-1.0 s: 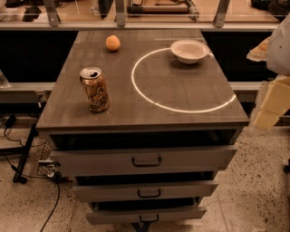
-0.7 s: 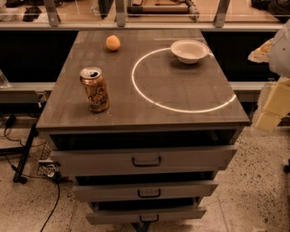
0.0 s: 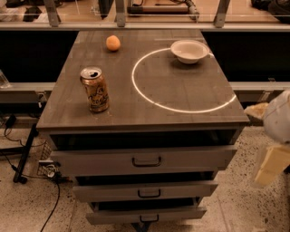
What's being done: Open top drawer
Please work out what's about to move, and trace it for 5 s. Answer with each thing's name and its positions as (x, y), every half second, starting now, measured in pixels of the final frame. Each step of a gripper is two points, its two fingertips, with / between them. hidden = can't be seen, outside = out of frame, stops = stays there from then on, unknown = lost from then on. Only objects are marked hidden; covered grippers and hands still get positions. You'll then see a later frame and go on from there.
grey drawer with black handle: (144, 154) (144, 154) (144, 154) (144, 154) (144, 154) (144, 155) (144, 156) (144, 165) (144, 165) (145, 172) (145, 172)
robot gripper with yellow fingers: (245, 111)/(256, 185) (242, 125)/(255, 197) (236, 138)/(246, 207) (223, 145)/(227, 211) (207, 141)/(208, 203) (195, 140)/(196, 192) (189, 146)/(188, 177) (192, 162)/(192, 177) (192, 163)/(192, 177) (206, 172)/(209, 198) (218, 162)/(227, 214)

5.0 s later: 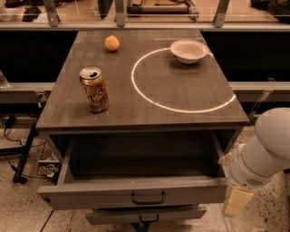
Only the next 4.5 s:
grey drawer with black handle: (145, 172) (145, 172) (145, 172) (145, 172) (145, 172) (145, 177) (145, 182) (146, 187) stops
robot gripper with yellow fingers: (218, 162)/(227, 214) (224, 160)/(230, 200) (217, 162)/(221, 190) (204, 165)/(206, 182) (191, 168)/(192, 173) (197, 179)/(198, 185) (203, 190)/(205, 197) (208, 203)/(211, 210) (213, 195)/(216, 202) (225, 177)/(228, 184)

